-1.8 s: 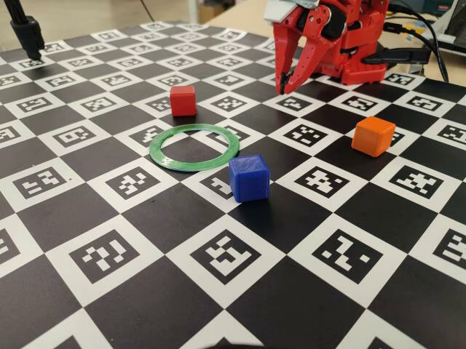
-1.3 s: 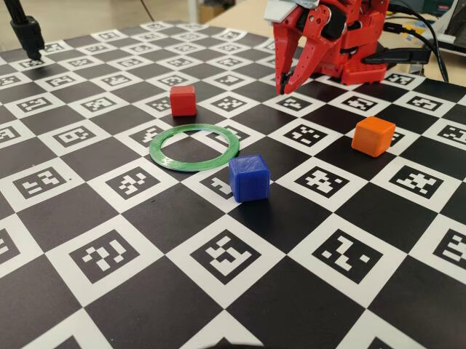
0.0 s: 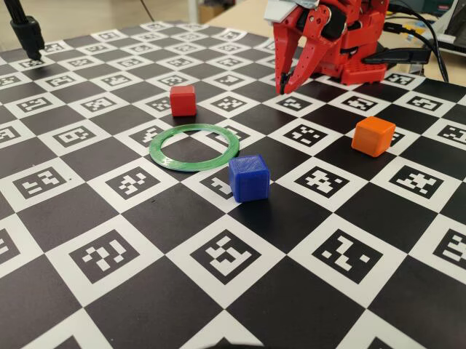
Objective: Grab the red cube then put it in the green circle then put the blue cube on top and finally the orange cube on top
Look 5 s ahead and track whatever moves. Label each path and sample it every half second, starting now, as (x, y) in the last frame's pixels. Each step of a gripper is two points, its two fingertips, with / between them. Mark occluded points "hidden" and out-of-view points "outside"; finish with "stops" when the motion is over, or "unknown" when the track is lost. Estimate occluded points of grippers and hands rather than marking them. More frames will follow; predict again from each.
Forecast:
red robot gripper: (286, 92)/(279, 92) (286, 92)/(279, 92) (287, 92)/(279, 92) outside outside outside outside (127, 16)/(203, 28) (138, 58)/(210, 65) (140, 90)/(208, 95) (144, 106)/(208, 110)

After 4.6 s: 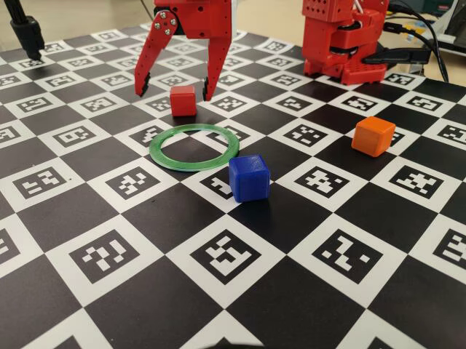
red cube: (183, 100) (183, 100) (185, 101) (189, 101) (192, 81) (197, 52) (206, 55) (216, 57) (210, 83) (204, 109) (199, 131)
red robot gripper: (140, 95)/(207, 100) (147, 107)/(207, 110) (161, 111)/(205, 111) (172, 112)/(206, 110) (175, 93)/(209, 89) (179, 67)/(214, 60) (187, 72)/(222, 63) (195, 77)/(230, 65) (191, 103)/(225, 90) (187, 128)/(219, 115) (183, 150)/(214, 136)

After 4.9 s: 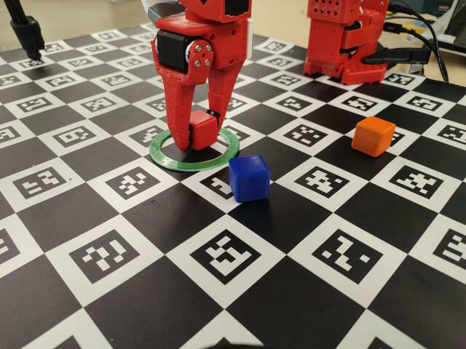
red robot gripper: (183, 149)/(215, 135) (181, 152)/(213, 137) (177, 153)/(213, 135) (154, 152)/(213, 131) (153, 118)/(219, 103) (138, 33)/(217, 38) outside outside (177, 51)/(281, 62) (185, 133)/(285, 127) (187, 172)/(280, 164)

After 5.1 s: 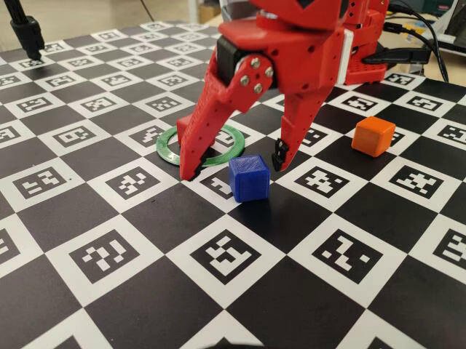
blue cube: (249, 178) (249, 178) (250, 178) (254, 170) (268, 103) (270, 23) (239, 31) (208, 39) (192, 79) (190, 95) (194, 105)
red robot gripper: (187, 180)/(279, 171) (189, 194)/(274, 183) (215, 195)/(272, 183) (229, 189)/(275, 175) (241, 123)/(288, 108) (243, 44)/(287, 29) (215, 52)/(255, 36) (188, 60)/(224, 44) (172, 98)/(207, 83) (170, 114)/(205, 98) (170, 124)/(211, 108)

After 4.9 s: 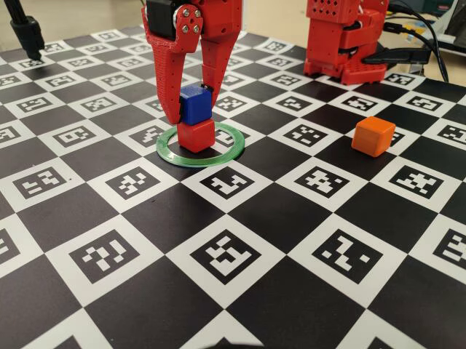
red robot gripper: (175, 124)/(210, 108) (153, 127)/(213, 110) (144, 99)/(219, 87) outside outside outside (355, 66)/(394, 54) (369, 106)/(401, 89) (366, 141)/(397, 122) (357, 152)/(389, 132) (352, 154)/(385, 132)

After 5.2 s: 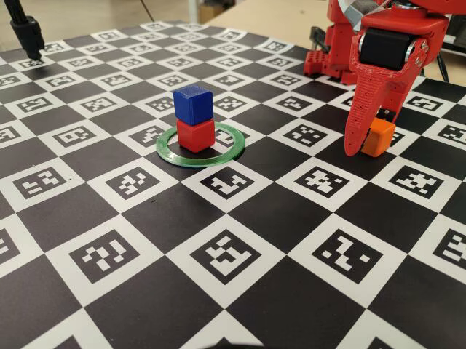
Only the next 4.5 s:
orange cube: (374, 136) (372, 136) (368, 132) (365, 73) hidden hidden (199, 15) (194, 47) (192, 60) (189, 74)
red robot gripper: (350, 155)/(383, 132) (360, 148)/(382, 132) (355, 145)/(379, 127) (353, 86)/(377, 68) outside outside (179, 25)/(220, 16) (175, 57)/(214, 48) (173, 71)/(211, 61) (170, 86)/(208, 74)

